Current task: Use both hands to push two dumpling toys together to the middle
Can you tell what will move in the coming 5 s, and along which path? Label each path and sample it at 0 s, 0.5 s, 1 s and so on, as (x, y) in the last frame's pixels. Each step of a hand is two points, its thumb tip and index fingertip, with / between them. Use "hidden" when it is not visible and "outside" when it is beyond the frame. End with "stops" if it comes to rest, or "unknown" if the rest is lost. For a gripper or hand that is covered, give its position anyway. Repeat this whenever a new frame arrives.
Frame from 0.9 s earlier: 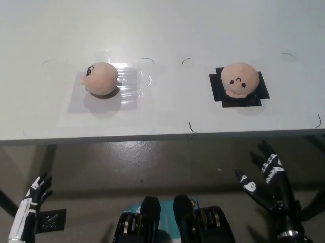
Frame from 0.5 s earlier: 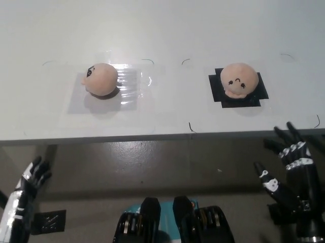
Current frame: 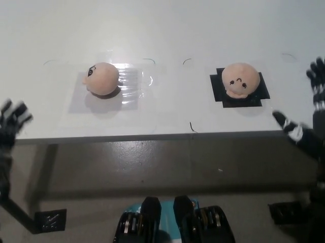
peach dumpling toy with laughing face: (101, 79) (99, 77) (99, 76) (99, 77) (101, 78) (101, 80) (105, 82) (123, 84) (138, 85) (145, 87) (146, 85)
peach dumpling toy with dot eyes: (240, 80) (242, 78) (242, 77) (242, 77) (242, 77) (241, 78) (231, 78) (211, 79) (194, 83) (179, 86) (179, 85)
left hand: (3, 134)/(10, 101) outside (8, 18)/(14, 2) (42, 32)/(48, 11) (64, 49)/(71, 30) (75, 65)/(83, 47) (76, 75)/(83, 58) (97, 76)/(104, 57) (112, 77)/(118, 59) (122, 77)/(128, 59) (128, 78)/(135, 60)
right hand: (275, 113)/(319, 58) (276, 40)/(320, 0) (281, 15)/(316, 4) (269, 38)/(298, 24) (253, 53)/(281, 39) (241, 61)/(268, 47) (230, 59)/(256, 45) (208, 63)/(233, 51) (192, 69)/(215, 56) (175, 74)/(197, 61) (172, 75)/(194, 61)

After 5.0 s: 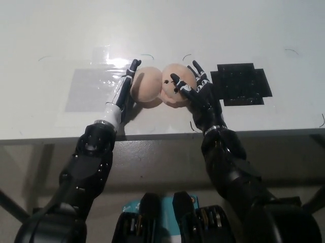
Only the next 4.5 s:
peach dumpling toy with laughing face: (146, 85) (152, 87) (152, 88) stops
peach dumpling toy with dot eyes: (179, 85) (191, 80) (196, 83) (191, 84) stops
left hand: (128, 78)/(135, 60) (128, 66)/(125, 61) (102, 51)/(97, 35) (90, 70)/(92, 39) (44, 155)/(59, 109) (24, 189)/(36, 156) (26, 198)/(34, 175) (27, 199)/(35, 178) (28, 234)/(37, 213) (30, 221)/(38, 201)
right hand: (172, 75)/(194, 61) (194, 59)/(218, 41) (214, 49)/(240, 26) (231, 71)/(260, 37) (251, 138)/(285, 88) (243, 181)/(269, 138) (240, 188)/(259, 156) (240, 186)/(257, 157) (242, 214)/(264, 188) (243, 208)/(263, 181)

